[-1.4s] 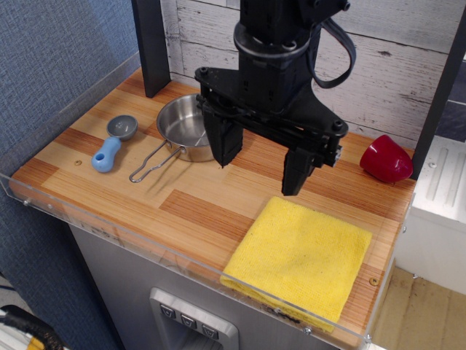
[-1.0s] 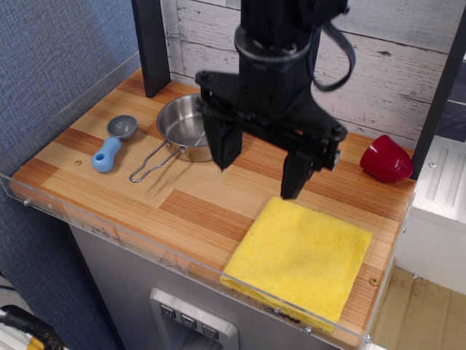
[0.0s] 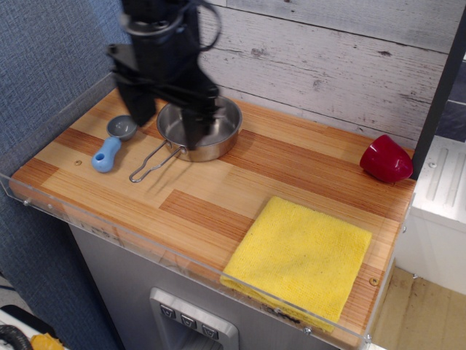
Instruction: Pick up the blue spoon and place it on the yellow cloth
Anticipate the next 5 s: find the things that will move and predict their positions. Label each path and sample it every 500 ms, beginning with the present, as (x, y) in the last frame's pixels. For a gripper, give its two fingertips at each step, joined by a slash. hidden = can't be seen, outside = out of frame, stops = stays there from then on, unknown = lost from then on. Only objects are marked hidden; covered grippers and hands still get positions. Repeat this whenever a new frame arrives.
blue-handled spoon with gray scoop: (114, 143) (114, 143) (114, 143) (114, 143) (119, 143) (133, 141) (178, 133) (224, 124) (320, 234) (320, 246) (280, 187)
black robot gripper: (143, 125)/(191, 149) (94, 131)/(139, 150) (89, 137)/(130, 153) (84, 142)/(121, 157) (95, 150)/(125, 164) (115, 155)/(140, 169) (159, 149)/(184, 162) (203, 143)/(229, 155) (297, 254)/(320, 269) (297, 268)/(321, 282) (252, 207)/(278, 221)

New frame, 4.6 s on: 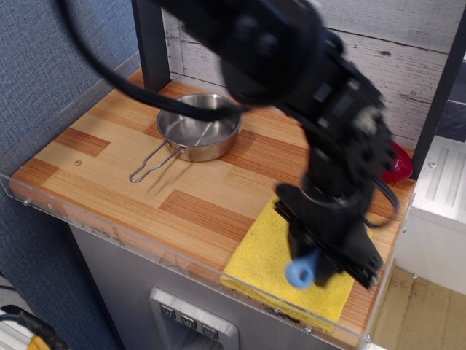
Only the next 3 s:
blue-handled spoon with gray scoop: (320, 249) (283, 192) (296, 221) (282, 243) (279, 249) stops
black robot gripper: (297, 271)/(321, 285) (255, 213)/(281, 227) (269, 243)/(294, 256) (252, 239)/(282, 260) (226, 211)/(275, 242) (198, 168)/(254, 190) (181, 142)/(241, 158)

